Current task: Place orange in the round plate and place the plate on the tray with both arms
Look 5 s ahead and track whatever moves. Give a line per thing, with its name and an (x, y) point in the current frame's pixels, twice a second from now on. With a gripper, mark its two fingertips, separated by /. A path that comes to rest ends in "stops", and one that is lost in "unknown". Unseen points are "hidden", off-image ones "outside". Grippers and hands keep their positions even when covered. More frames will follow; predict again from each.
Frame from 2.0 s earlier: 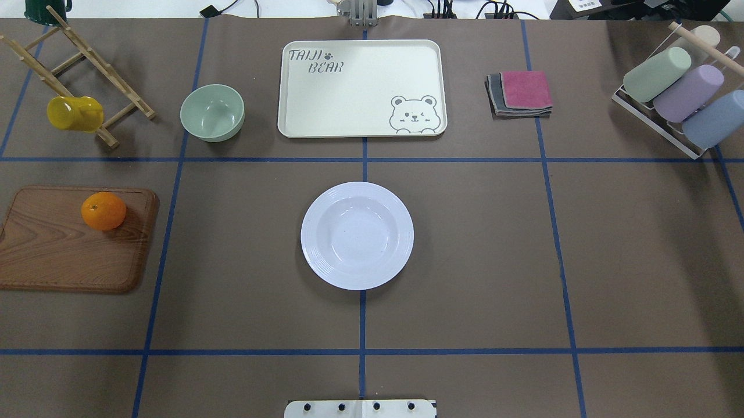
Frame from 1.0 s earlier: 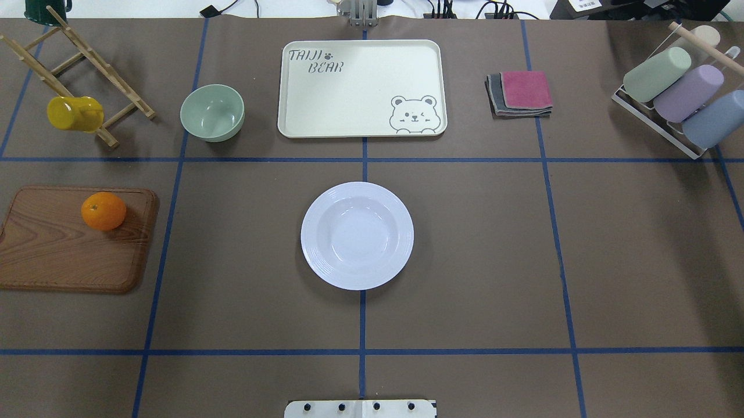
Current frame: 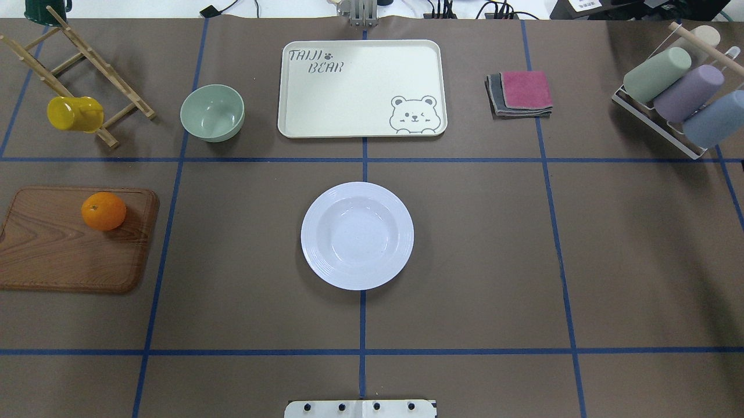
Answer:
orange: (103, 211) (103, 211) (103, 211) (103, 211) (105, 210) (142, 193) (199, 182) (294, 208) (336, 219) (356, 224) (355, 227)
robot's left gripper: outside (31, 188)/(66, 198) (91, 200)/(126, 205) (101, 206)/(137, 212) (108, 207)/(141, 213) (148, 186)/(178, 190) (226, 179)/(259, 177) (293, 204)/(329, 199) (336, 214)/(371, 208) (339, 220)/(376, 214) (327, 213)/(370, 209)
robot's right gripper: outside (683, 182)/(730, 180) (666, 188)/(713, 187) (664, 187)/(711, 187) (664, 187)/(711, 187) (640, 178)/(686, 181) (577, 167)/(618, 178) (516, 167)/(551, 190) (475, 195)/(504, 221) (459, 221)/(487, 246) (449, 237)/(476, 262)

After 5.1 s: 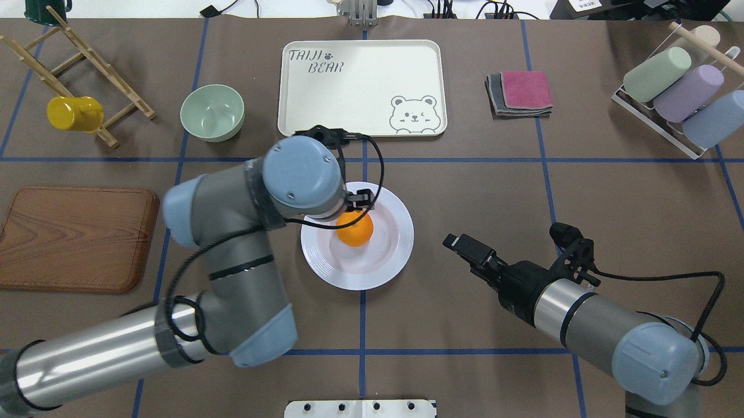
orange: (355, 228) (355, 228) (355, 228) (355, 228) (355, 228) (355, 228) (355, 228) (353, 226) (357, 203) (367, 147) (362, 103)
white round plate: (357, 235) (357, 235) (357, 235) (357, 235) (357, 235) (357, 235) (357, 235) (356, 234) (357, 218) (363, 164) (358, 117)
robot's left gripper: (318, 210)/(362, 206) (169, 170)/(219, 177) outside/(34, 149) outside outside stops
robot's right gripper: (447, 240)/(474, 264) (424, 263)/(446, 291) (409, 272)/(428, 301) (410, 271)/(428, 300) (407, 262)/(422, 289) (398, 250)/(413, 276) (389, 244)/(401, 266) (387, 244)/(394, 259) (391, 235)/(392, 238) (396, 189)/(397, 193) (382, 126)/(384, 130)

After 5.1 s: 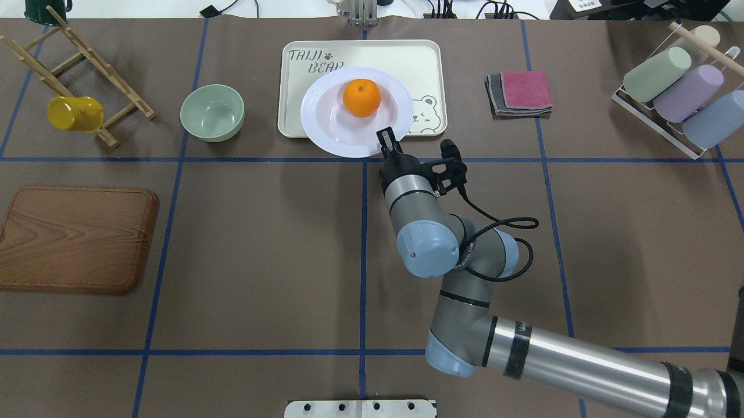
orange: (362, 98) (356, 75) (362, 76) stops
white round plate: (357, 111) (352, 87) (358, 86) stops
robot's right gripper: (379, 122)/(381, 125) (379, 105)/(381, 108) (380, 96)/(392, 120) (400, 107)/(432, 133) (498, 112)/(544, 119) (653, 126)/(702, 116) outside outside stops

